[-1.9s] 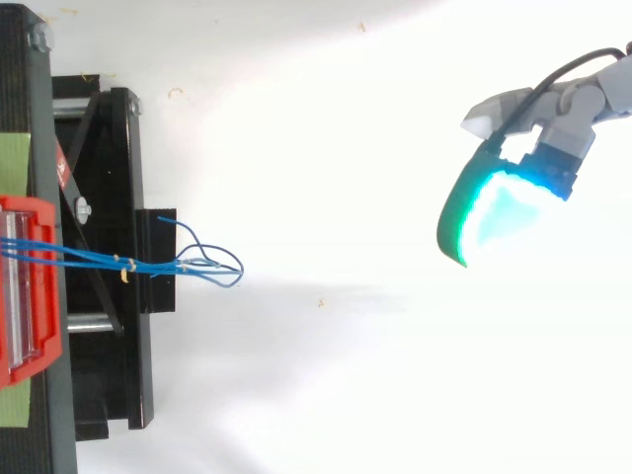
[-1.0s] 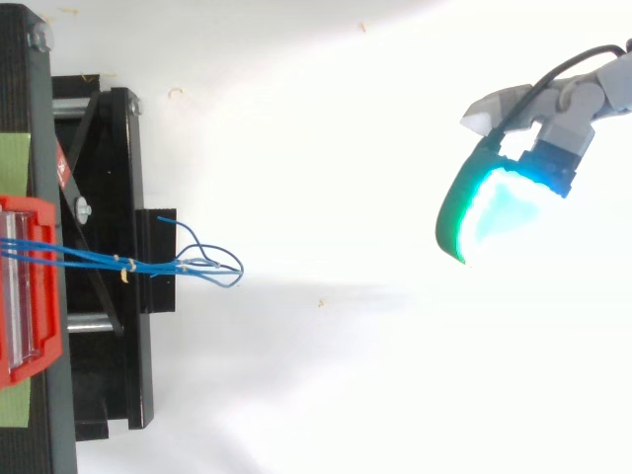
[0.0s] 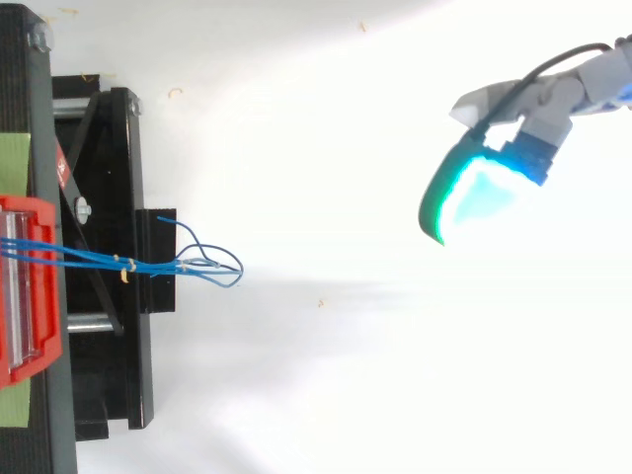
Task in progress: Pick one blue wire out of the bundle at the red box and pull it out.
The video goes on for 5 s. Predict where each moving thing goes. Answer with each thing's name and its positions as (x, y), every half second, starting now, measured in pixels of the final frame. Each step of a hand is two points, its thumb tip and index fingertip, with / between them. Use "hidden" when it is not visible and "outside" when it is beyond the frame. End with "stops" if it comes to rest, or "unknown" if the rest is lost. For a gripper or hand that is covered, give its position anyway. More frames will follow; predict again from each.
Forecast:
five-fingered robot hand: (630, 245)/(459, 243) (423, 138)/(314, 146) (298, 194)/(221, 172) (215, 250)/(163, 207) (198, 293)/(156, 249) (192, 293)/(154, 249) (189, 289)/(153, 243) (174, 302)/(138, 250) (164, 314)/(140, 259) (131, 328)/(111, 274) (115, 348)/(99, 297)

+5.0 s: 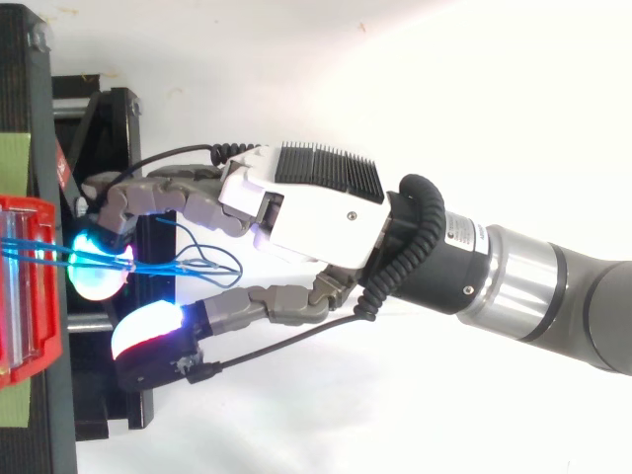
blue wire: (133, 264) (133, 264) (133, 264) (133, 264) (133, 264) (131, 278) (130, 282) (132, 289) (133, 290) (141, 297) (180, 325)
blue wire: (128, 267) (128, 267) (128, 267) (128, 267) (128, 267) (127, 281) (127, 284) (129, 293) (130, 293) (138, 304) (171, 345)
blue wire: (136, 270) (136, 270) (136, 270) (136, 270) (136, 270) (134, 285) (133, 288) (134, 297) (135, 297) (142, 307) (173, 350)
five-fingered robot hand: (115, 348)/(99, 297) (120, 351)/(104, 306) (117, 321)/(104, 286) (121, 299)/(103, 259) (133, 308)/(113, 268) (137, 313)/(112, 285) (138, 320)/(112, 289) (143, 331)/(120, 301) (145, 324)/(127, 304) (162, 330)/(149, 318) (232, 379)/(225, 366)

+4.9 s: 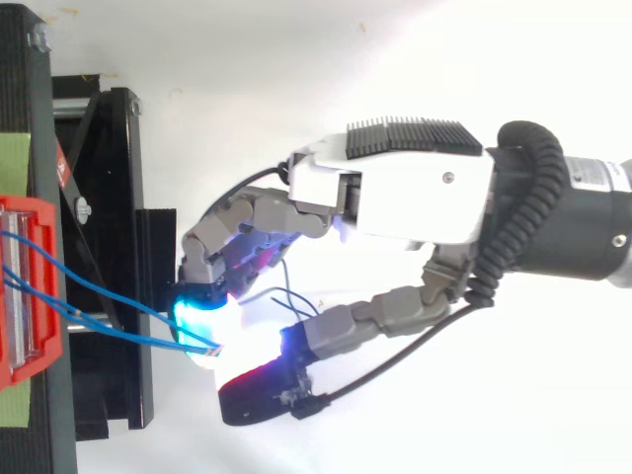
blue wire: (170, 322) (223, 338) (227, 371) (232, 392) (239, 419) (244, 464) (209, 470) (196, 469) (186, 470) (175, 470) (165, 471)
blue wire: (163, 343) (202, 355) (120, 347) (124, 321) (128, 302) (130, 292) (120, 248) (120, 239) stops
blue wire: (166, 346) (202, 369) (111, 388) (120, 397) (130, 402) (138, 386) (137, 364) stops
five-fingered robot hand: (219, 373)/(211, 363) (284, 403)/(280, 375) (314, 433)/(308, 401) (320, 448)/(311, 421) (332, 463)/(320, 445) (372, 472)/(359, 472) (409, 472)/(393, 472) (411, 472)/(393, 472) (405, 472)/(387, 472) (407, 472)/(389, 472) (413, 472)/(395, 472)

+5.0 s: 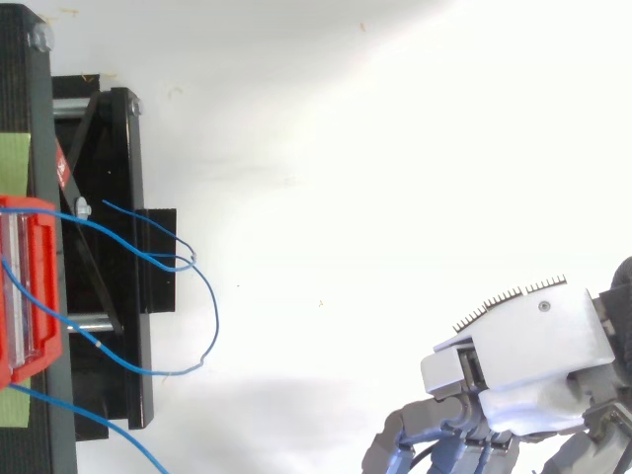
blue wire: (165, 471) (164, 471) (164, 471) (160, 471) (155, 471) (156, 471) (157, 471) (194, 469) (222, 441) (215, 407) (219, 414)
blue wire: (118, 240) (118, 240) (118, 240) (118, 238) (117, 236) (117, 237) (117, 238) (118, 239) (118, 248) (118, 261) (117, 261)
five-fingered robot hand: (413, 472)/(395, 472) (413, 472)/(395, 472) (414, 472)/(396, 472) (423, 472)/(405, 472) (434, 472)/(416, 472) (433, 472)/(415, 472) (431, 472)/(413, 472) (414, 472)/(394, 472) (362, 465)/(341, 466) (313, 450)/(294, 451) (316, 447)/(298, 447)

